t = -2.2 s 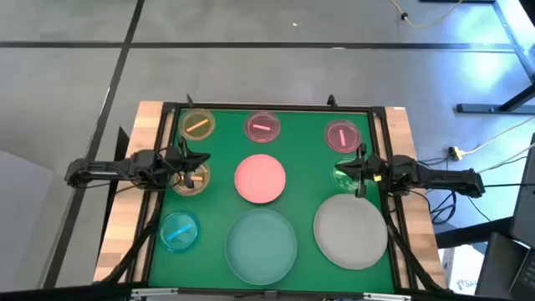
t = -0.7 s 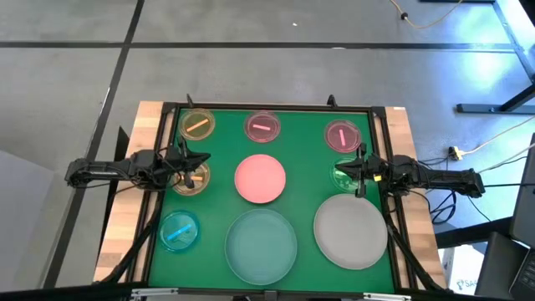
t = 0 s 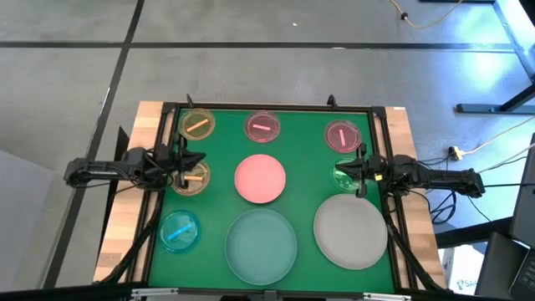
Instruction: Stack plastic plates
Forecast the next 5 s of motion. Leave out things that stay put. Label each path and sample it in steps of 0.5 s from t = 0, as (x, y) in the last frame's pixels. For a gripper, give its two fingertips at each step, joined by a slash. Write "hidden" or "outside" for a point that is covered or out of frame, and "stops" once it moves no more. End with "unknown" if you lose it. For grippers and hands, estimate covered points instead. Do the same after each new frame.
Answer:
large teal plate: (261, 247) (261, 247) (261, 247) (261, 247) (261, 247) (261, 247) (261, 247) (269, 247) (285, 241) (311, 236) (339, 235)
robot's left gripper: (205, 155)/(205, 156) (215, 162)/(215, 162) (215, 159)/(215, 159) (214, 154)/(214, 154) (211, 162)/(211, 162) (213, 161)/(213, 161) stops
robot's right gripper: (336, 167)/(336, 166) (333, 165)/(333, 165) (311, 166)/(311, 166) (287, 197)/(288, 197) (276, 220)/(277, 214) (276, 219)/(280, 208) (277, 220)/(279, 214) (279, 214)/(279, 214) (290, 202)/(290, 202) (321, 199)/(321, 199) (347, 198)/(347, 197)

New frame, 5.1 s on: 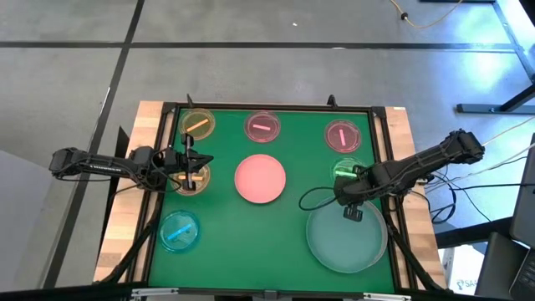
opaque pink plate: (260, 178) (260, 178) (260, 178) (260, 178) (260, 178) (260, 178) (260, 178) (260, 178) (259, 177) (273, 179) (293, 184)
robot's right gripper: (348, 198)/(348, 198) (354, 198)/(355, 197) (342, 212)/(344, 206) (335, 225)/(336, 218) (323, 220)/(324, 213) (333, 228)/(333, 221) (303, 205)/(304, 198) (274, 202)/(273, 195) (271, 200)/(270, 194) (272, 196)/(272, 195) (293, 206)/(293, 206)

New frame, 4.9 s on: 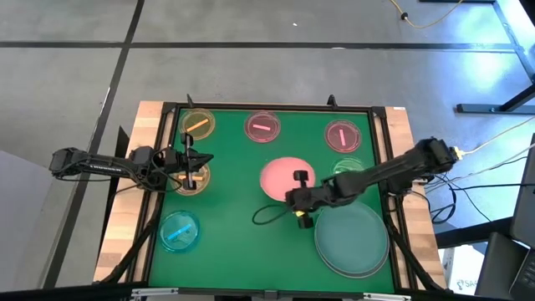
opaque pink plate: (288, 180) (314, 200) (341, 219) (350, 230) (354, 239) stops
small translucent green plate: (349, 175) (349, 175) (349, 175) (349, 175) (349, 175) (349, 175) (349, 175) (349, 175) (344, 169) (336, 168) (347, 195)
robot's right gripper: (287, 203)/(287, 202) (324, 227)/(324, 227) (337, 240)/(337, 240) (336, 253)/(338, 248) (326, 223)/(329, 213) (324, 186)/(329, 178) (328, 183)/(334, 177) (329, 183)/(334, 176) (330, 180)/(331, 180) (327, 180)/(327, 180) (336, 206)/(336, 206)

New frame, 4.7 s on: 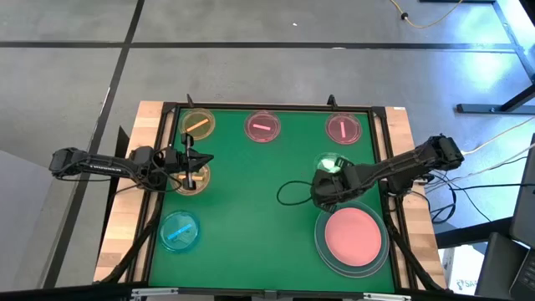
small translucent green plate: (333, 170) (357, 212) (360, 224) (357, 229) (354, 233) stops
robot's right gripper: (328, 184)/(328, 184) (344, 226)/(344, 226) (343, 243)/(343, 243) (347, 248)/(347, 247) (346, 250)/(348, 246) (344, 231)/(346, 223) (321, 183)/(322, 174) (325, 149)/(329, 142) (326, 142)/(331, 137) (329, 140)/(335, 136) (332, 139)/(334, 138)

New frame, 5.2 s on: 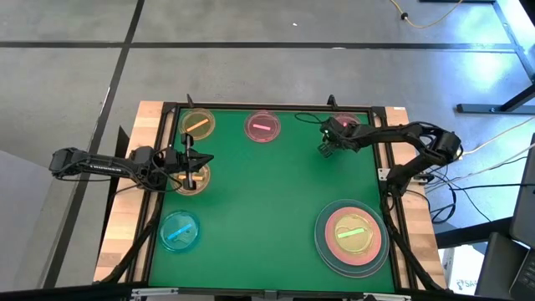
small translucent pink plate: (344, 128) (341, 140) (340, 168) (347, 210) (350, 220) (352, 229) stops
robot's left gripper: (213, 157)/(213, 157) (213, 157)/(213, 157) (213, 157)/(213, 157) (213, 157)/(213, 157) (213, 156)/(213, 157) (213, 157)/(213, 157) (213, 157)/(213, 157) (213, 157)/(213, 157) (222, 151)/(223, 159) (239, 149)/(242, 156) (256, 144)/(258, 151)
robot's right gripper: (333, 139)/(334, 138) (329, 145)/(329, 144) (330, 179)/(330, 179) (347, 226)/(347, 225) (345, 238)/(345, 238) (338, 241)/(343, 233) (309, 191)/(314, 181) (284, 193)/(287, 183) (274, 201)/(277, 191) stops

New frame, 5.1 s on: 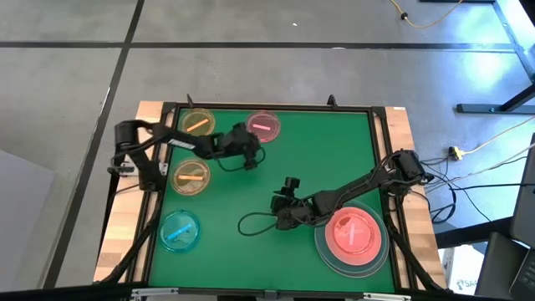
small translucent pink plate: (262, 126) (262, 126) (261, 130) (266, 152) (276, 180) (278, 185) (279, 184) (292, 182) (323, 195) (346, 224) (351, 232)
robot's left gripper: (259, 141)/(261, 148) (260, 138)/(262, 144) (261, 144)/(261, 145) (265, 164)/(265, 164) (263, 197)/(263, 197) (264, 200)/(264, 200) (266, 199)/(266, 199) (268, 193)/(266, 199) (258, 184)/(256, 190) (257, 179)/(256, 186) (257, 179)/(255, 186)
robot's right gripper: (272, 202)/(274, 192) (272, 202)/(274, 192) (272, 202)/(274, 192) (281, 202)/(284, 192) (282, 204)/(284, 194) (282, 204)/(282, 199) (282, 202)/(282, 202) (289, 198)/(289, 198) (331, 208)/(331, 208) (350, 229)/(350, 229) (343, 232)/(343, 231)

